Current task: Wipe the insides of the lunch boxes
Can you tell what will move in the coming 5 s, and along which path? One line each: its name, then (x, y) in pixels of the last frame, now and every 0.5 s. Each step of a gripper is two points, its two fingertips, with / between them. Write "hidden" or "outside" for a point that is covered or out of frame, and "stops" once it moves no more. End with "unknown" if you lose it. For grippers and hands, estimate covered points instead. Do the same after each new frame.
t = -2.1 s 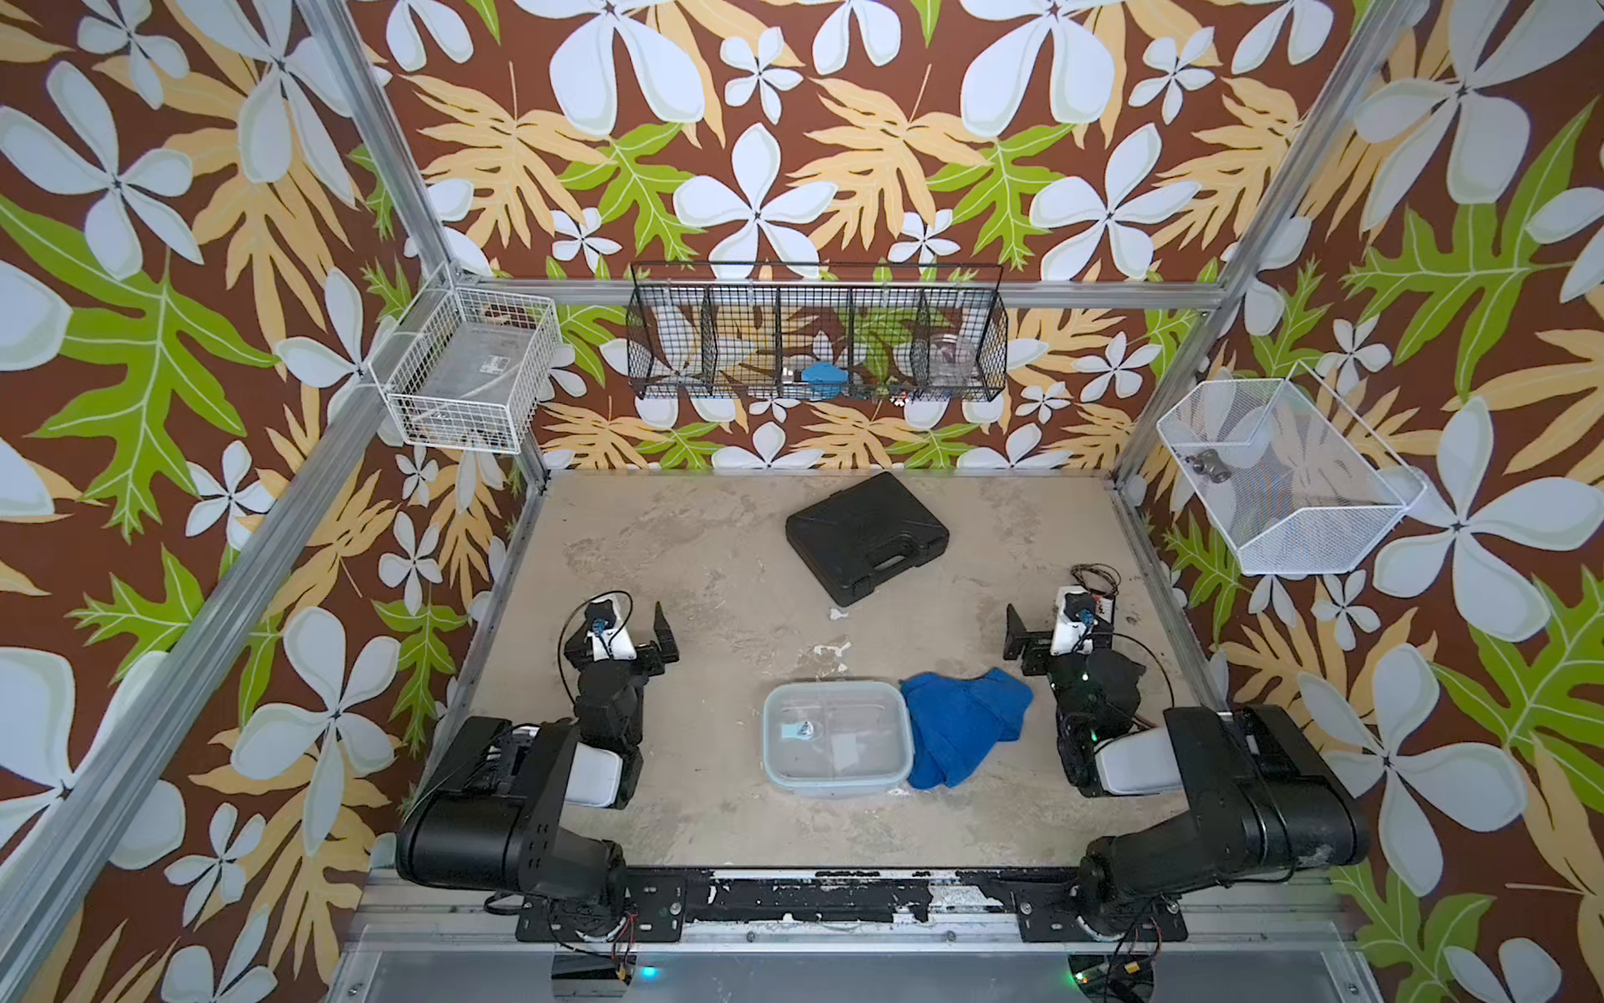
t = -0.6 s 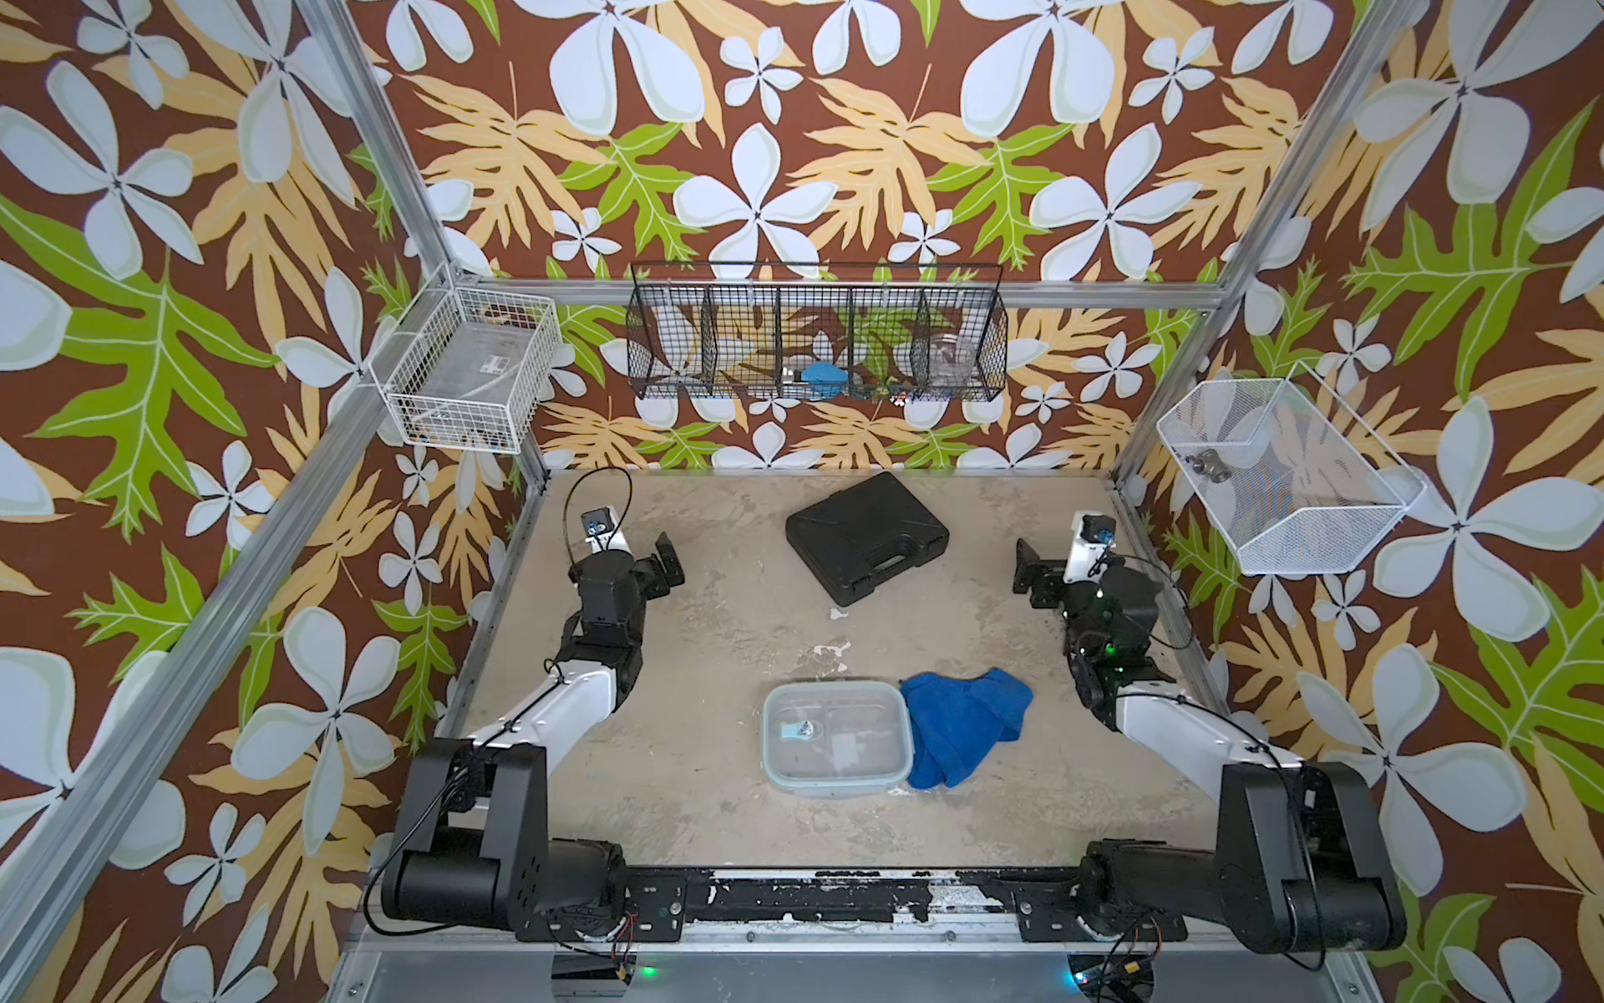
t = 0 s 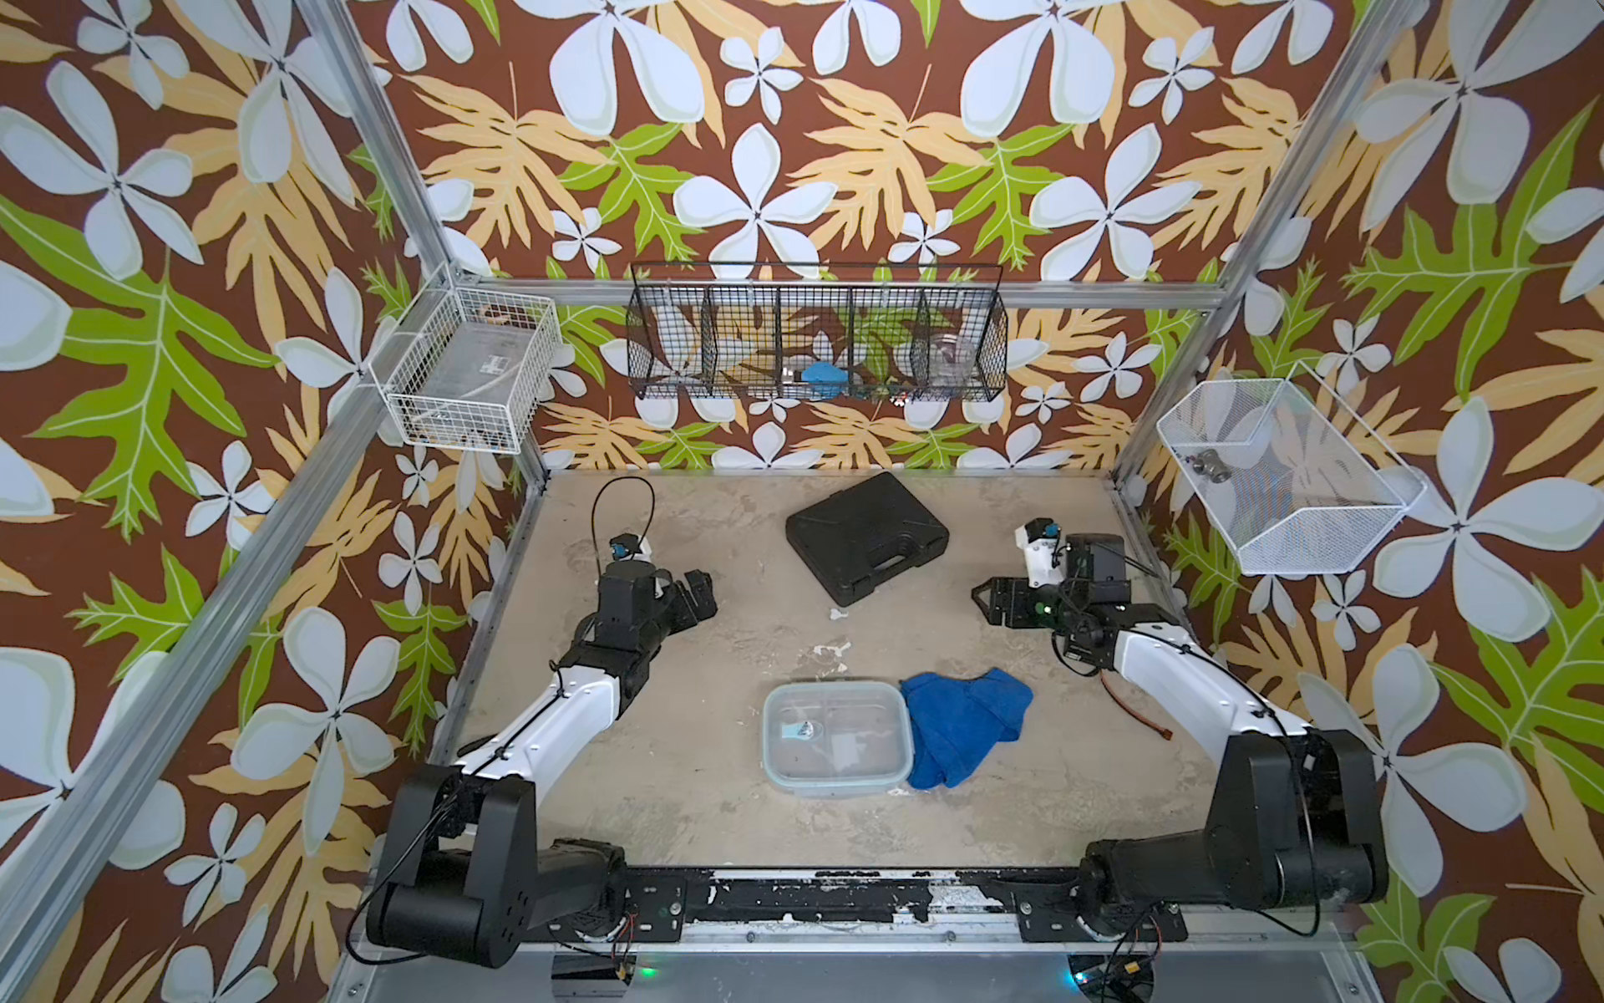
clear plastic lunch box: (835, 737) (835, 737) (835, 737) (835, 737) (835, 735) (832, 710) (827, 659) stops
clear lid with light blue rim: (835, 732) (835, 732) (835, 732) (835, 732) (835, 728) (832, 702) (827, 652) stops
robot's left gripper: (654, 599)/(707, 578) (702, 660)/(748, 637) (724, 717)/(765, 690) (747, 733)/(787, 705) (764, 731)/(800, 700) (768, 692)/(803, 658) (766, 649)/(799, 614) (765, 633)/(796, 598) (750, 637)/(783, 600) (748, 656)/(768, 615) (753, 661)/(764, 623)
robot's right gripper: (973, 593)/(1014, 594) (914, 667)/(943, 662) (906, 712)/(933, 708) (895, 737)/(922, 737) (883, 724)/(909, 727) (869, 688)/(896, 696) (852, 640)/(882, 648) (855, 641)/(890, 644) (857, 629)/(898, 627) (871, 605)/(913, 596) (849, 615)/(880, 603)

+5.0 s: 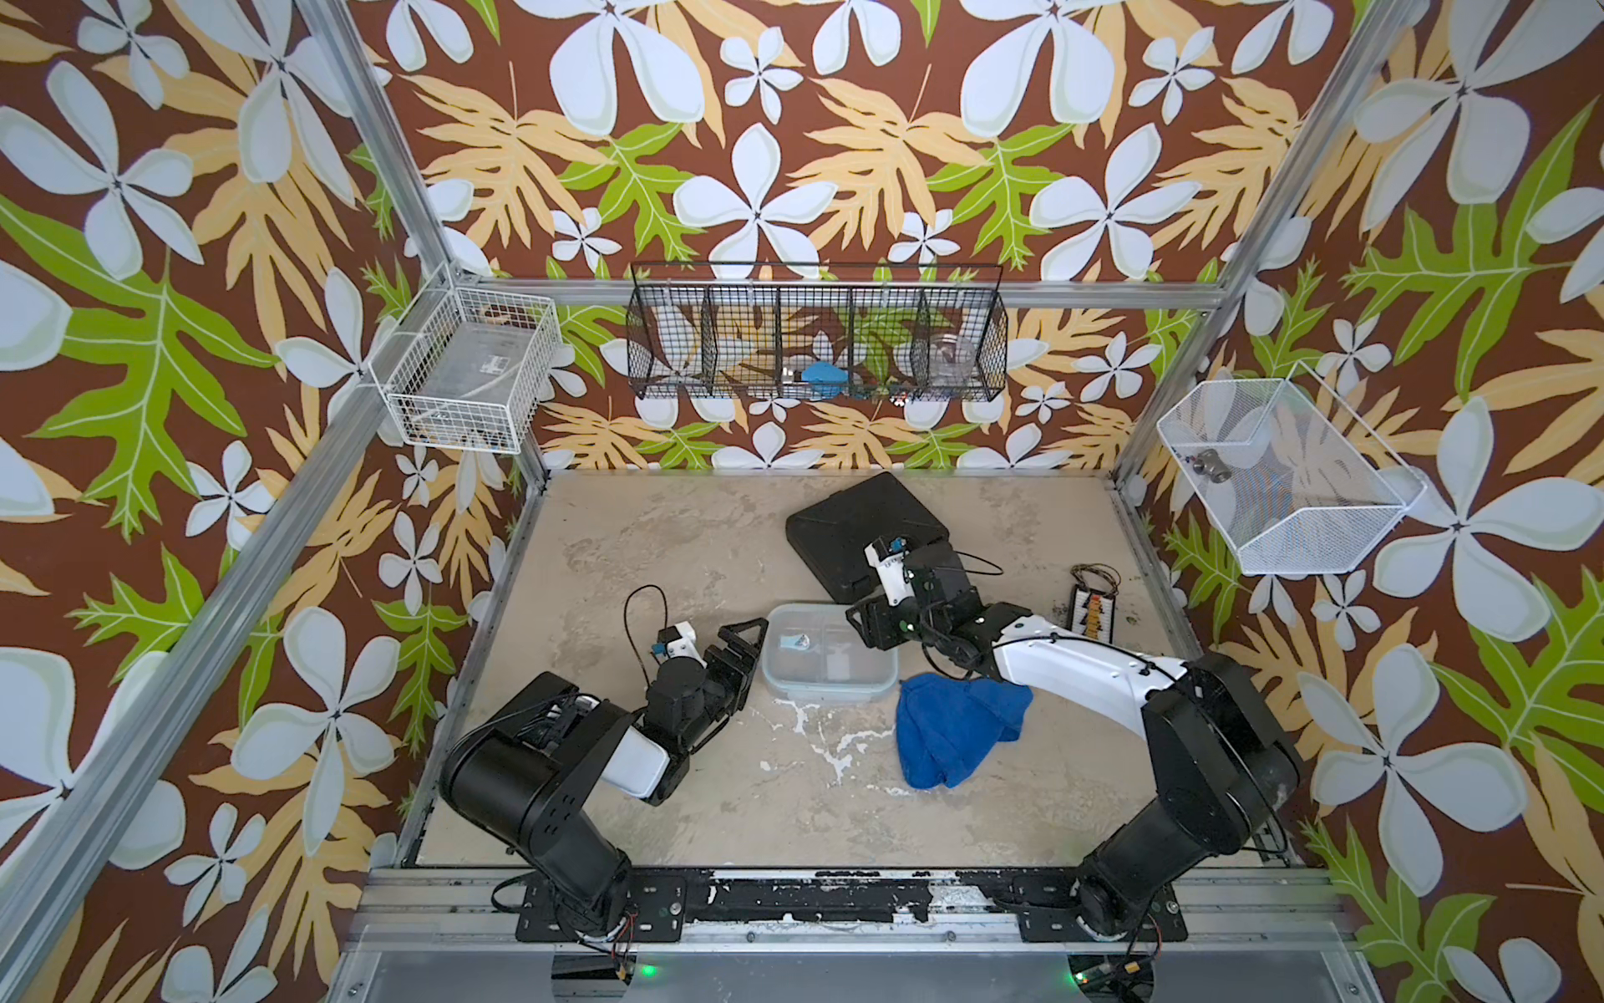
clear plastic lunch box: (830, 654) (835, 654) (841, 655) (848, 656) (855, 657) (842, 657) (830, 657) (817, 657) (789, 654) stops
clear lid with light blue rim: (830, 647) (835, 647) (841, 648) (848, 649) (855, 649) (842, 649) (830, 649) (817, 649) (789, 647) stops
robot's left gripper: (753, 661)/(764, 623) (760, 664)/(765, 632) (769, 650)/(773, 621) (771, 641)/(772, 632) (767, 652)/(769, 638) (754, 595)/(764, 570) (766, 604)/(800, 585) (751, 637)/(787, 618) (720, 626)/(761, 605) (750, 634)/(785, 621) (755, 647)/(791, 635)
robot's right gripper: (849, 615)/(880, 603) (850, 630)/(871, 621) (845, 627)/(865, 618) (845, 629)/(864, 621) (830, 633)/(851, 624) (878, 597)/(915, 592) (898, 649)/(933, 652) (853, 631)/(882, 637) (828, 603)/(854, 612) (857, 614)/(869, 633) (856, 621)/(860, 644)

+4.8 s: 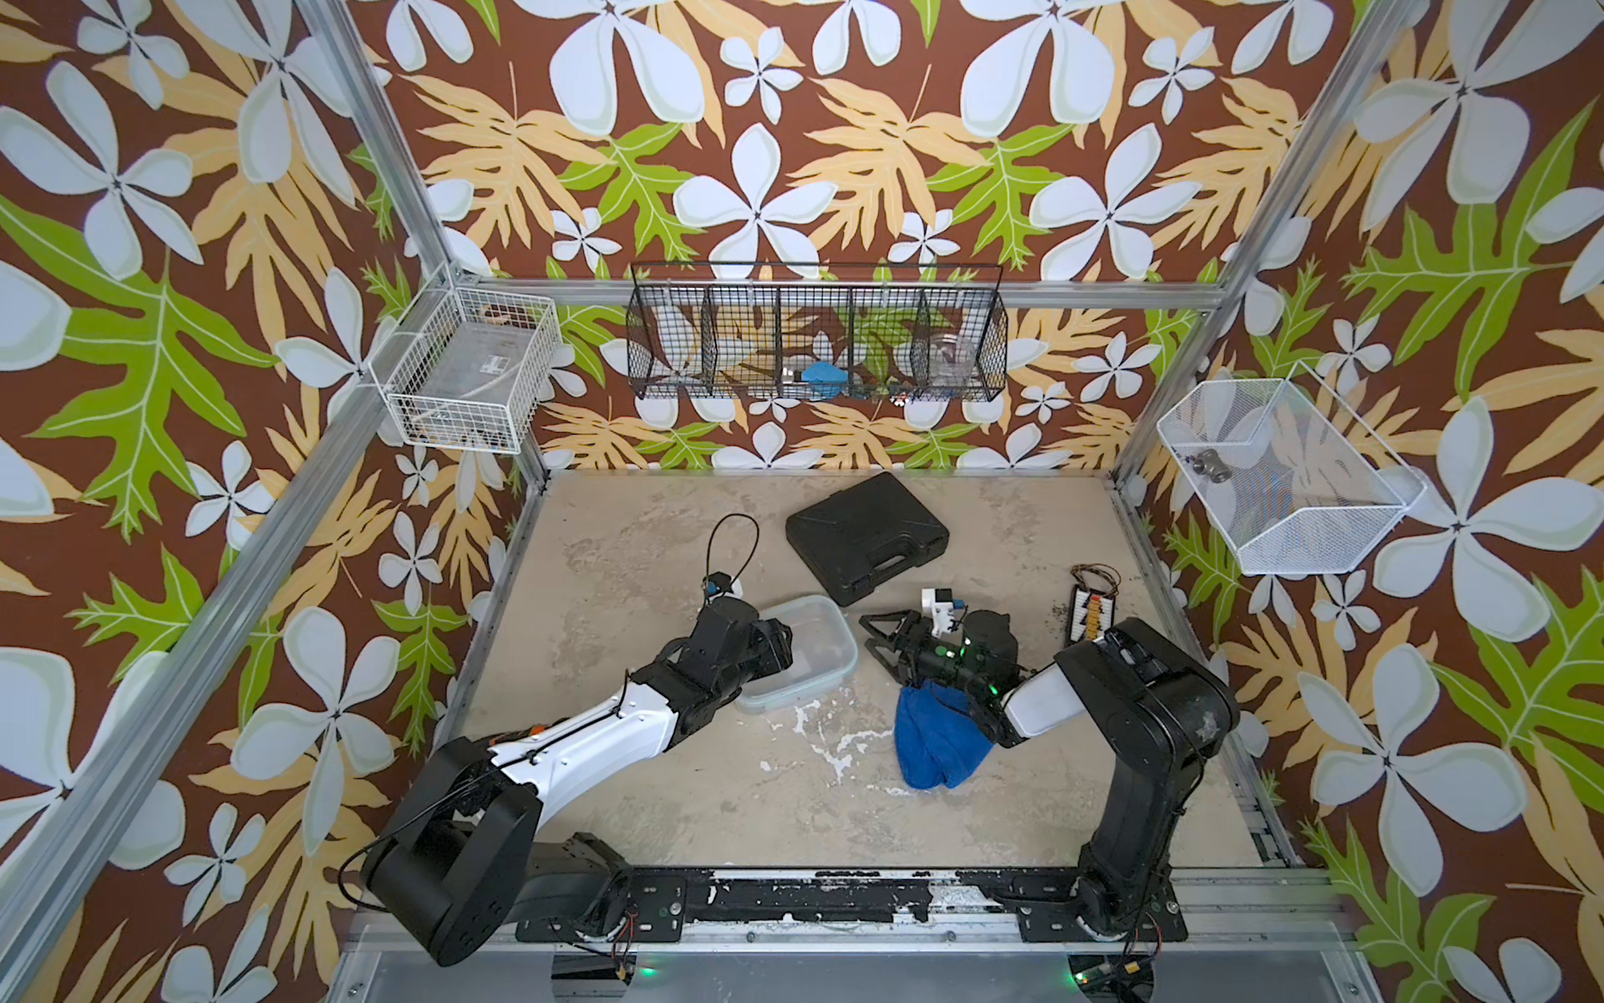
clear plastic lunch box: (789, 654) (789, 654) (788, 654) (785, 653) (786, 650) (789, 649) (792, 652) (794, 657) (794, 657) (773, 649) (746, 642)
clear lid with light blue rim: (787, 647) (787, 647) (785, 647) (783, 645) (784, 643) (786, 642) (789, 647) (792, 652) (792, 652) (770, 644) (743, 637)
robot's left gripper: (754, 644)/(790, 632) (755, 647)/(791, 636) (755, 647)/(791, 636) (759, 647)/(794, 636) (767, 649)/(800, 639) (772, 645)/(802, 636) (769, 634)/(805, 623) (743, 587)/(783, 577) (738, 589)/(777, 584) (735, 618)/(771, 610) (723, 641)/(756, 624)
robot's right gripper: (861, 620)/(866, 643) (857, 618)/(859, 642) (846, 621)/(851, 645) (840, 615)/(843, 639) (840, 612)/(841, 631) (846, 618)/(846, 625) (856, 614)/(856, 634) (866, 641)/(873, 664) (861, 646)/(870, 667) (823, 598)/(833, 617) (762, 566)/(773, 585)

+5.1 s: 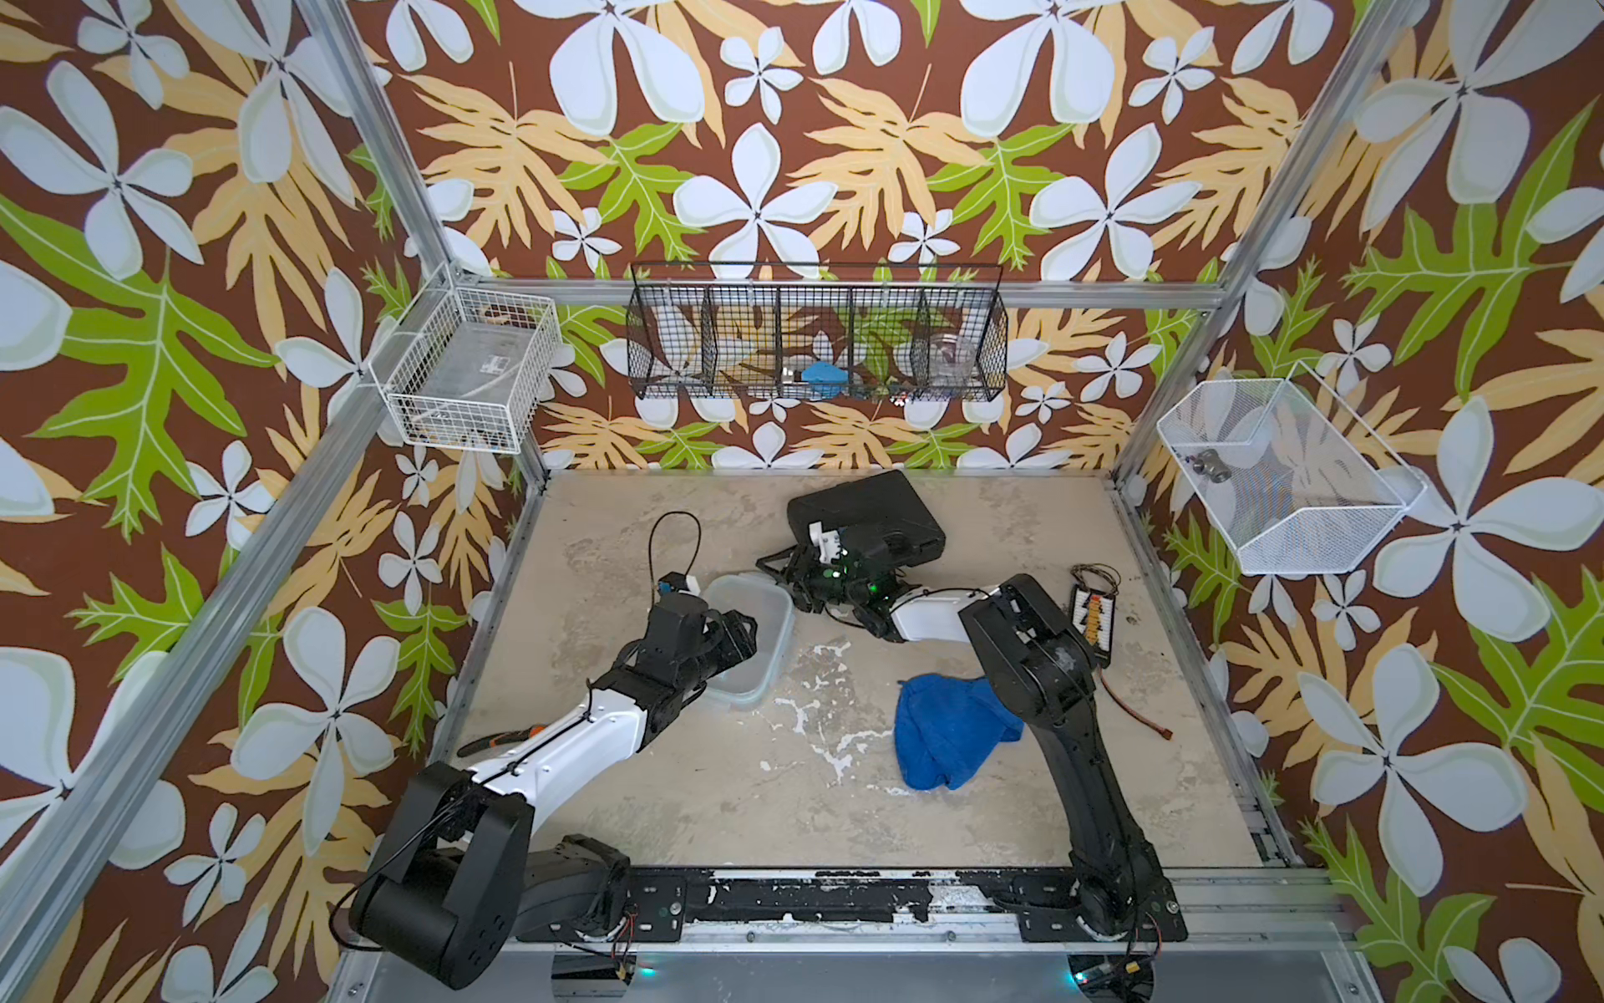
robot's left gripper: (722, 642)/(755, 625) (712, 644)/(745, 622) (691, 619)/(731, 598) (682, 634)/(721, 614) (694, 634)/(730, 615) (694, 631)/(730, 612) (702, 634)/(738, 616) (709, 632)/(744, 615) (717, 627)/(750, 611) (717, 623)/(753, 605) (695, 623)/(734, 601)
robot's right gripper: (756, 563)/(768, 582) (740, 557)/(751, 577) (780, 561)/(791, 582) (799, 624)/(807, 643) (786, 626)/(786, 645) (782, 634)/(788, 652) (773, 639)/(779, 657) (773, 635)/(774, 649) (774, 639)/(774, 641) (787, 628)/(787, 629) (789, 605)/(789, 605)

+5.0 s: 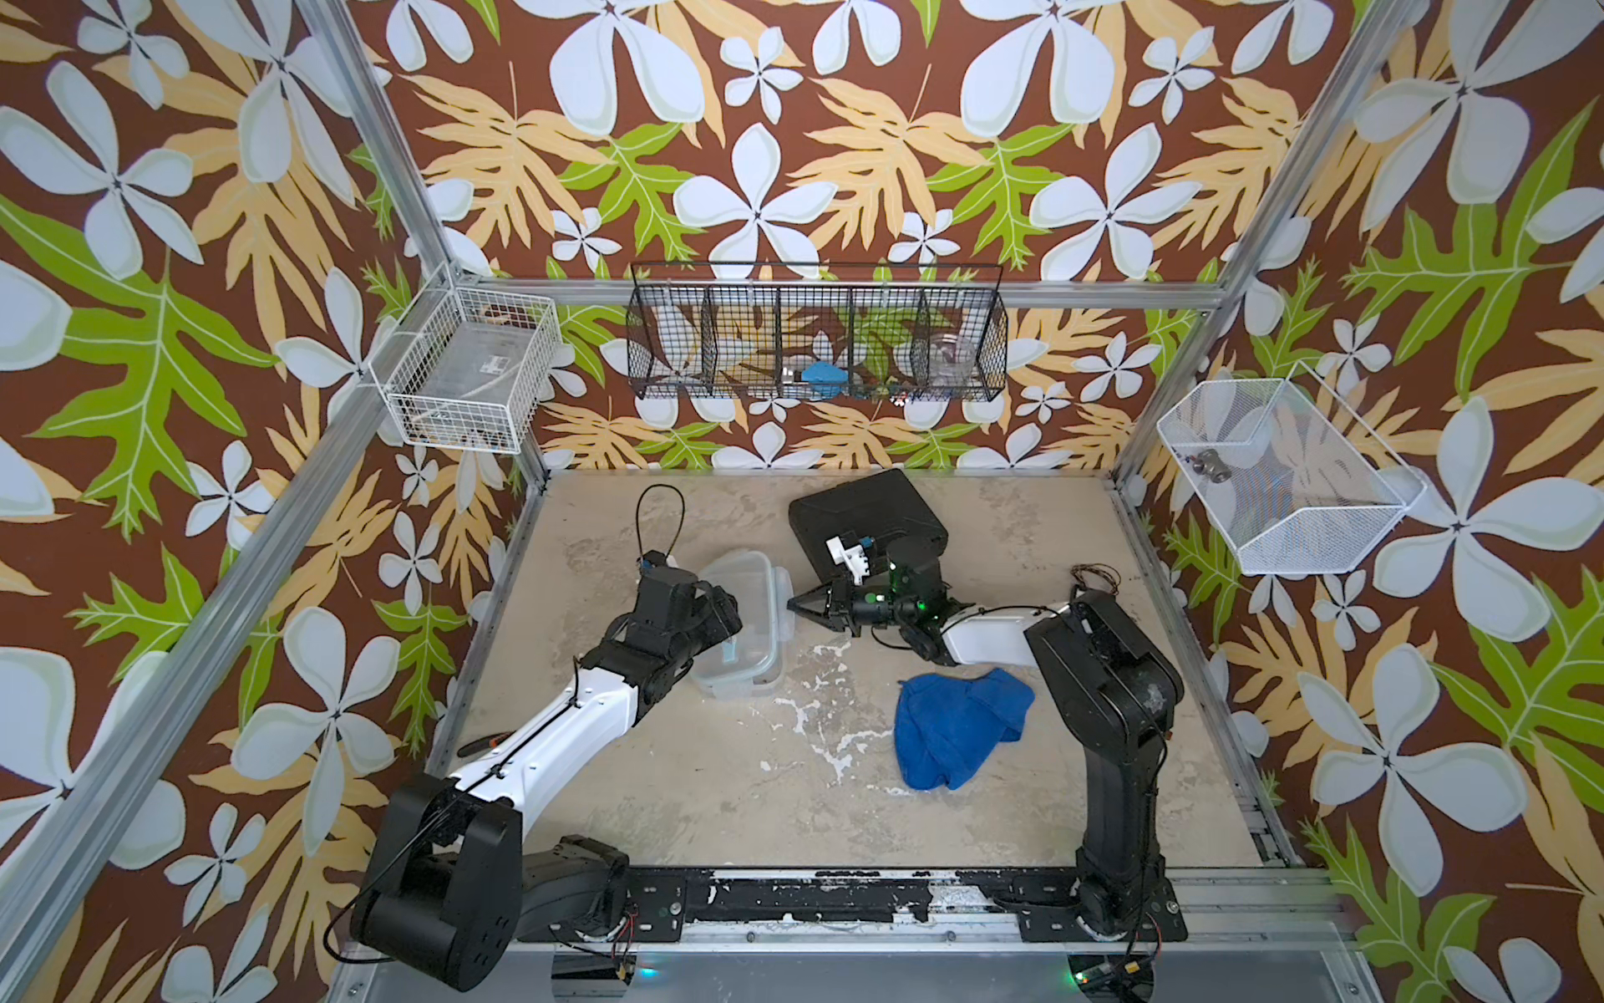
clear plastic lunch box: (742, 634) (747, 637) (759, 626) (770, 619) (814, 629) (847, 652) (847, 652) (853, 654) (885, 662) stops
clear lid with light blue rim: (732, 619) (739, 624) (748, 610) (750, 601) (758, 596) (745, 608) (716, 621) (718, 608) (737, 649) stops
robot's left gripper: (695, 623)/(734, 601) (697, 632)/(733, 608) (691, 635)/(726, 608) (709, 641)/(739, 613) (722, 639)/(749, 612) (714, 595)/(745, 569) (687, 618)/(719, 589) (673, 643)/(697, 608) (653, 643)/(681, 608) (648, 633)/(678, 599) (721, 598)/(757, 574)
robot's right gripper: (788, 605)/(789, 605) (796, 607)/(796, 608) (794, 589)/(795, 590) (789, 575)/(790, 576) (762, 574)/(762, 575) (758, 582)/(759, 583) (750, 585)/(751, 585) (722, 613)/(723, 613) (695, 652)/(696, 652) (706, 593)/(732, 594) (928, 631)/(970, 640)

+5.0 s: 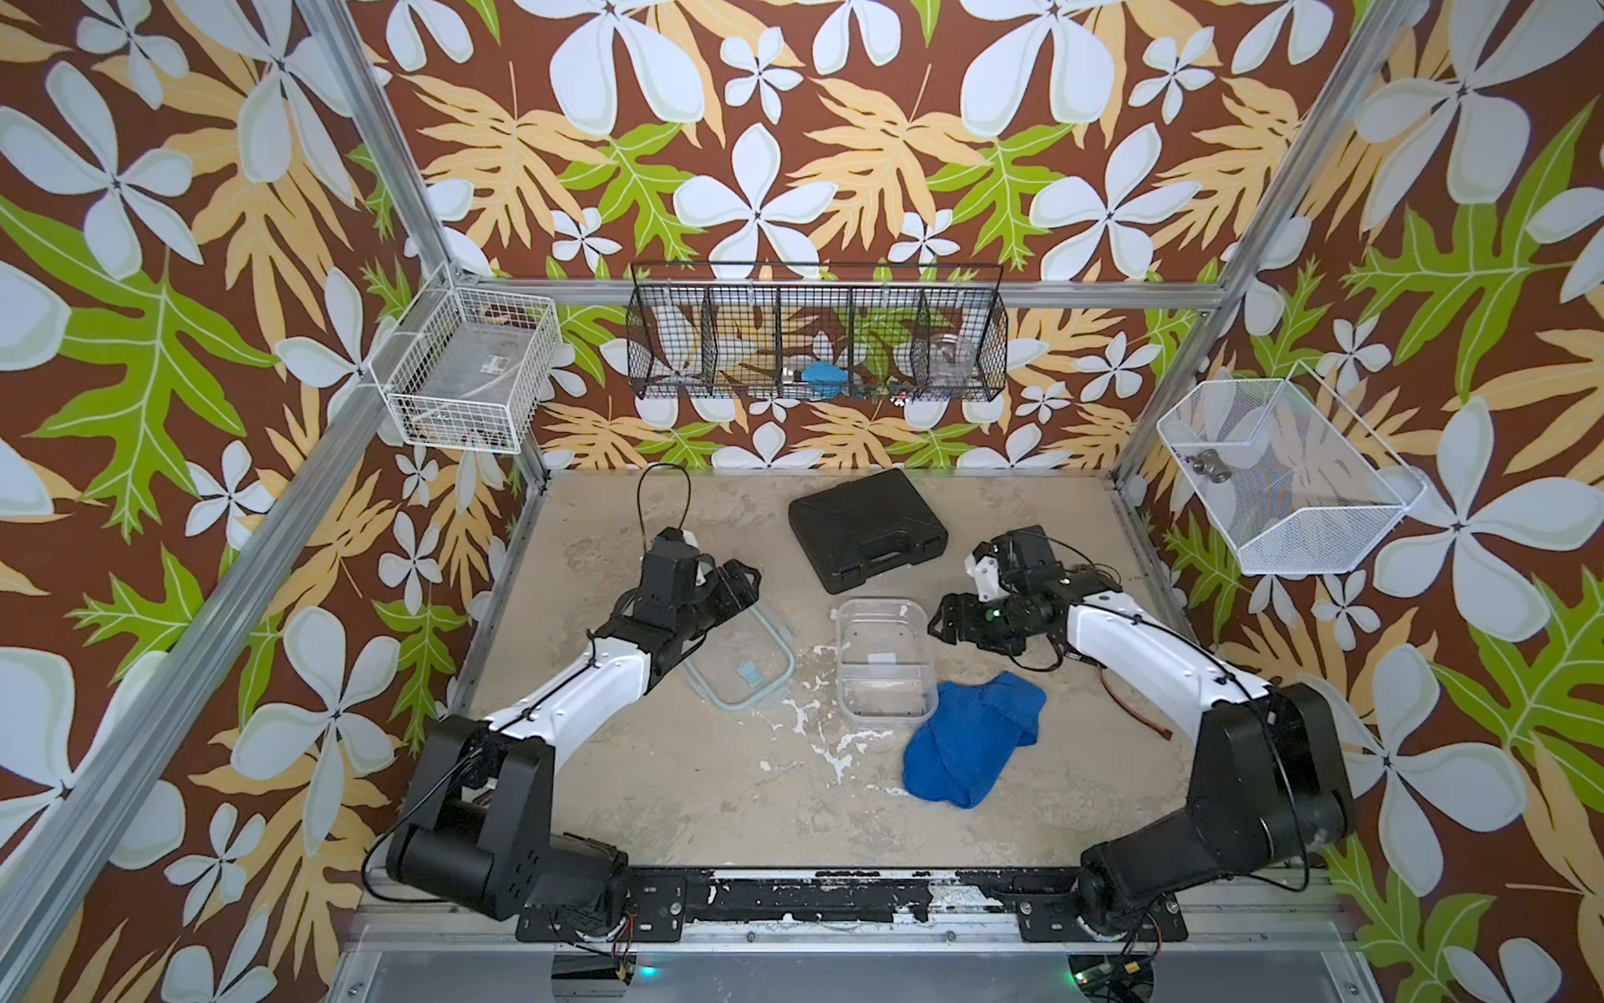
blue cloth: (970, 740) (970, 742) (964, 721) (946, 618) (892, 670) (880, 697) (872, 695) (875, 697) (867, 685) (880, 697) (907, 680)
robot's left gripper: (721, 598)/(757, 574) (761, 576)/(796, 556) (794, 581)/(830, 564) (808, 577)/(843, 562) (828, 606)/(859, 596) (838, 614)/(864, 606) (846, 620)/(869, 613) (846, 623)/(861, 619) (845, 615)/(850, 614) stops
robot's right gripper: (928, 631)/(970, 640) (960, 709)/(1005, 719) (989, 732)/(1002, 733) (967, 594)/(970, 594) (899, 646)/(902, 646) (878, 682)/(881, 682) (864, 689)/(866, 689) (869, 693)/(872, 692) (859, 691)/(862, 690) (874, 707)/(876, 705) (916, 683)/(918, 681)

